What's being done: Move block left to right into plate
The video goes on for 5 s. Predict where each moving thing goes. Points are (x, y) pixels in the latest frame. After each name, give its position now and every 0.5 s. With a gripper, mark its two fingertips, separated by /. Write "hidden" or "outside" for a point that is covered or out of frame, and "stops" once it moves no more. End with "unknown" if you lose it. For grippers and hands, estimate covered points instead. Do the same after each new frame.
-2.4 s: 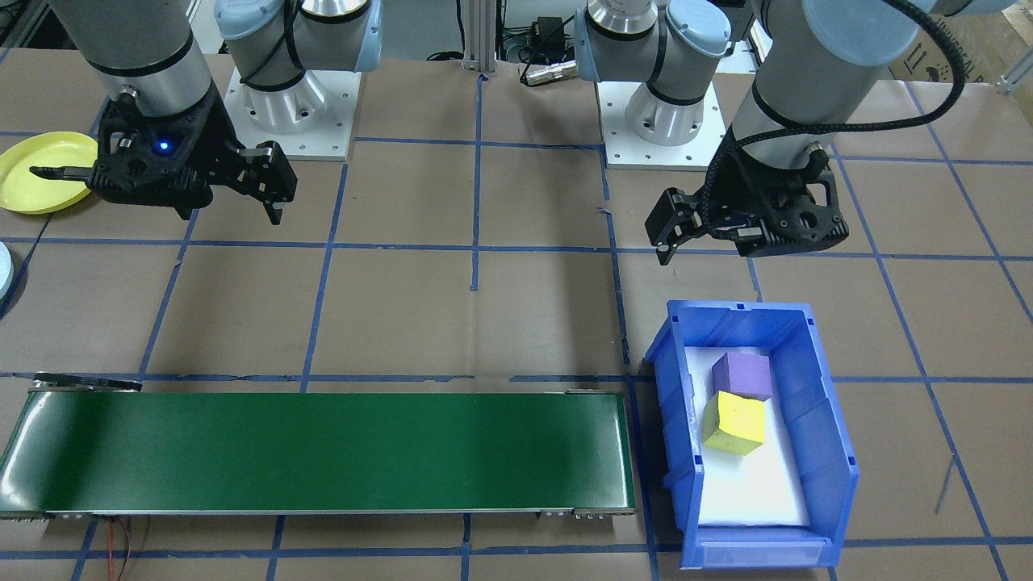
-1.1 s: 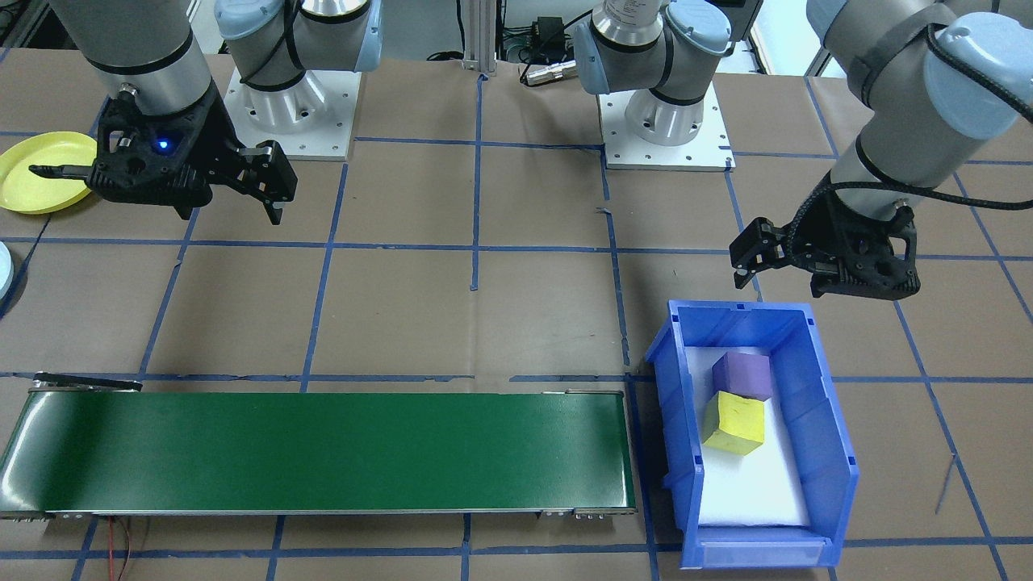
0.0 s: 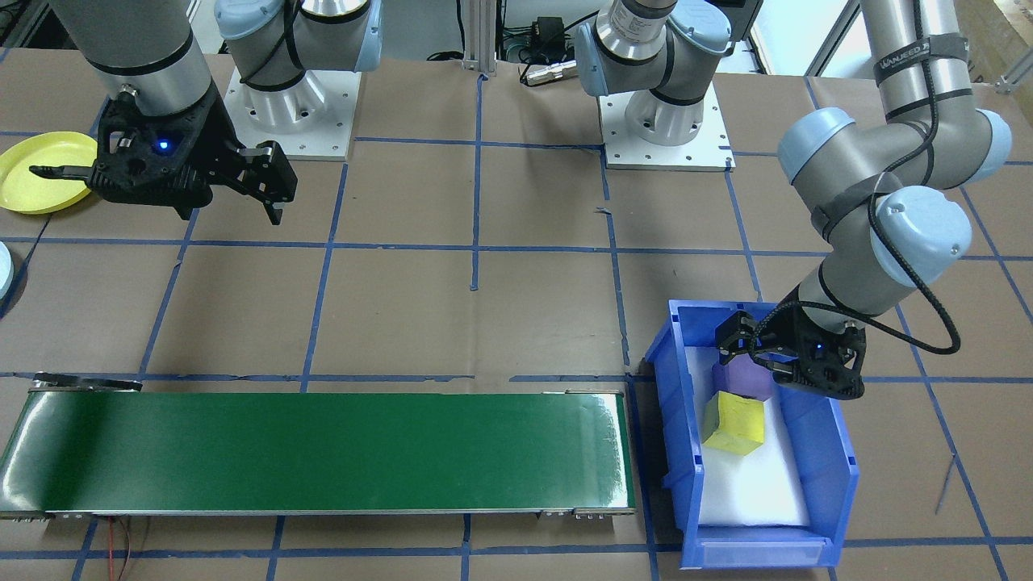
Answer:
purple block: (743, 376) (743, 376) (743, 376) (743, 376) (737, 369) (730, 361) (706, 367) (656, 391) (606, 416) (570, 427) (543, 430)
right gripper: (725, 360)/(783, 379) (722, 362)/(779, 382) (718, 364)/(774, 385) (715, 366)/(770, 387) (710, 358)/(765, 373) (705, 348)/(760, 357) (682, 351)/(737, 357) (632, 375)/(689, 381) (583, 398)/(641, 405) (608, 408)/(675, 419) (683, 411)/(763, 425)

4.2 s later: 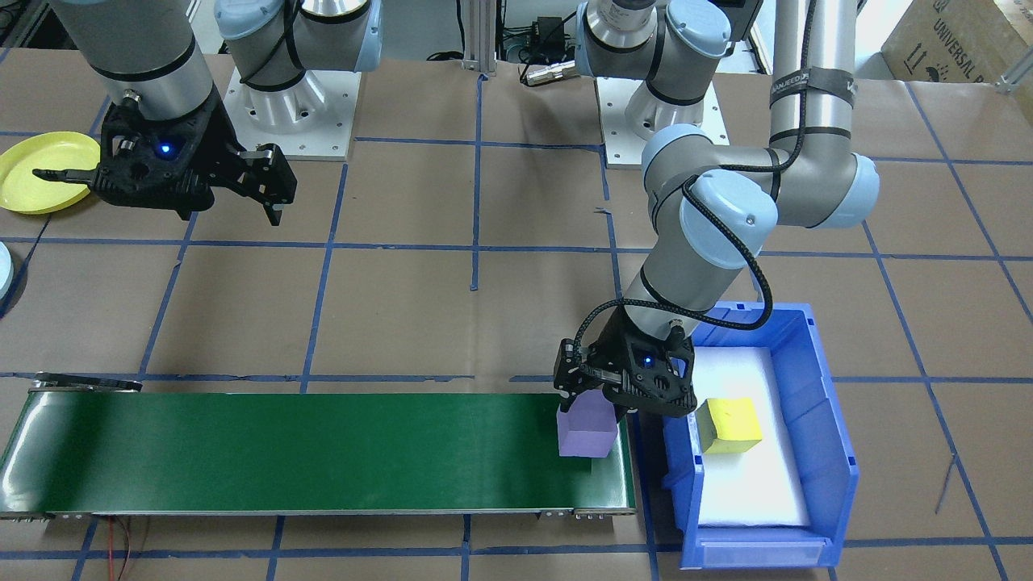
purple block: (586, 426) (559, 428) (533, 430) (506, 431) (480, 431) (453, 431) (427, 431) (401, 432) (375, 432) (350, 432) (324, 432)
left gripper: (276, 224)/(186, 220) (276, 224)/(186, 220) (276, 224)/(186, 220) (265, 228)/(175, 222) (210, 264)/(142, 253) (132, 318)/(100, 301) (96, 368)/(86, 346) (122, 411)/(116, 386) (140, 431)/(132, 405) (155, 441)/(143, 416) (165, 447)/(150, 422)
right gripper: (563, 407)/(621, 415) (638, 410)/(709, 421) (712, 412)/(797, 428) (731, 412)/(816, 428) (726, 414)/(803, 430) (717, 419)/(784, 432) (711, 420)/(773, 434) (710, 419)/(772, 433) (709, 415)/(769, 430) (706, 412)/(767, 428) (713, 407)/(771, 420)

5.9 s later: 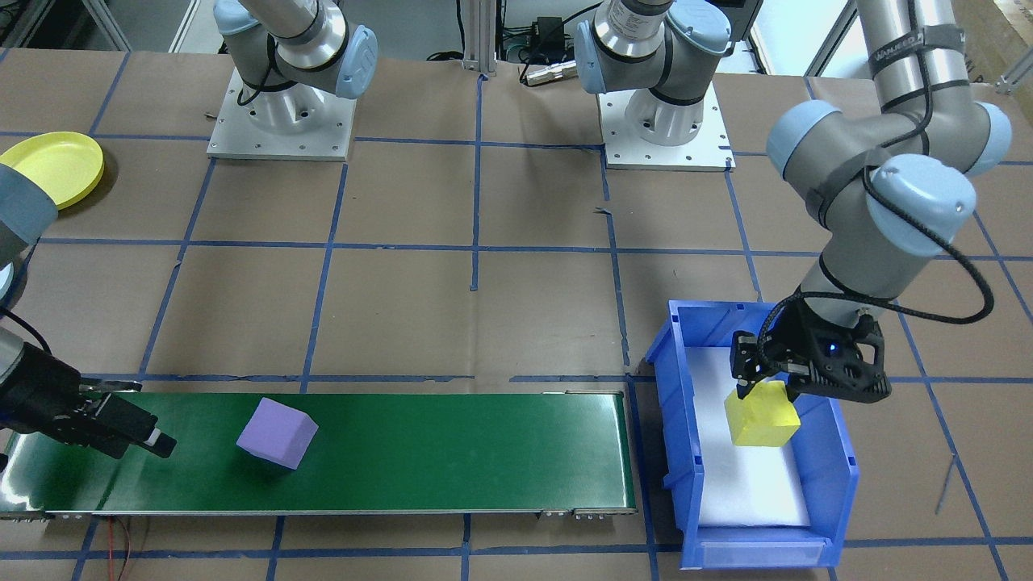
purple block: (276, 432) (250, 432) (224, 432) (200, 432) (176, 432) (158, 432) hidden hidden hidden hidden hidden
yellow block: (762, 415) (698, 404) (635, 393) (597, 399) (568, 411) (539, 420) (513, 421) (487, 421) (464, 421) (439, 421) (413, 421)
right gripper: (739, 395)/(794, 399) (676, 383)/(731, 387) (612, 371)/(667, 376) (601, 363)/(665, 368) (606, 356)/(681, 363) (619, 343)/(702, 350) (654, 315)/(735, 317) (689, 287)/(768, 284) stops

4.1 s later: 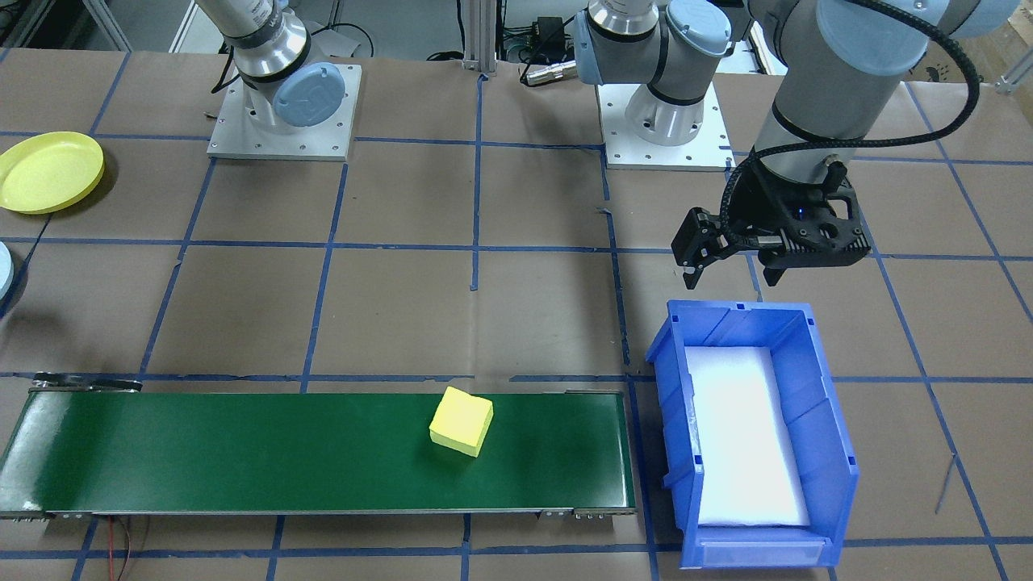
yellow block: (462, 421) (436, 421) (410, 421) (384, 421) (359, 421) (333, 421) (308, 421) (283, 421) (257, 421) (233, 421) (208, 421)
left gripper: outside outside outside outside outside (144, 415)/(136, 389) (155, 423)/(146, 397) (167, 432)/(157, 406) (178, 439)/(166, 413) stops

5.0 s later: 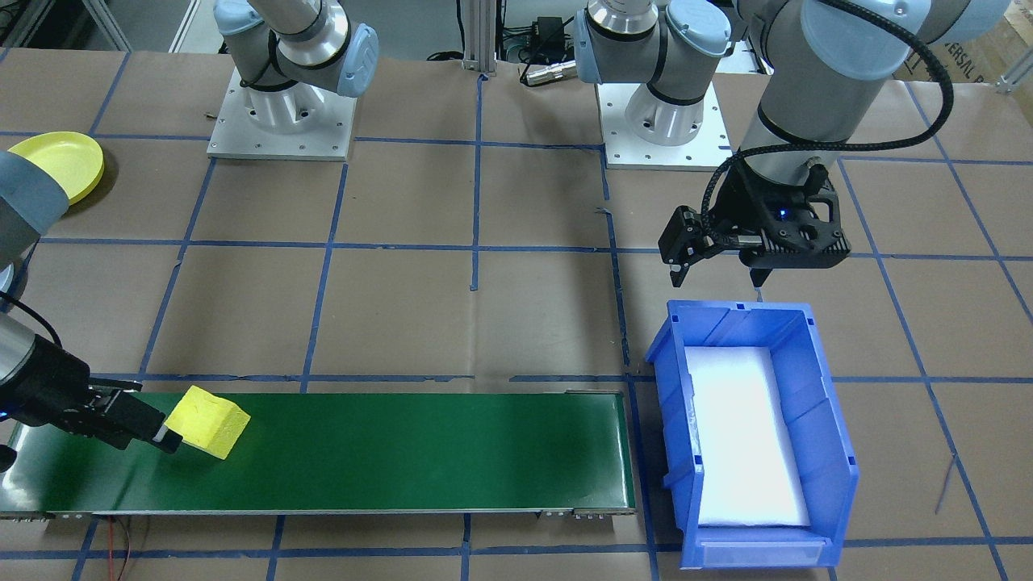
yellow block: (207, 421) (181, 419) (155, 417) (123, 396) (71, 303) (18, 210) (9, 182) (20, 184) (29, 186) stops
left gripper: (178, 444)/(166, 416) (165, 440)/(155, 411) (153, 436)/(143, 405) (144, 432)/(134, 400) outside outside outside outside (30, 178)/(17, 160) (103, 193)/(55, 181) (176, 208)/(92, 202)

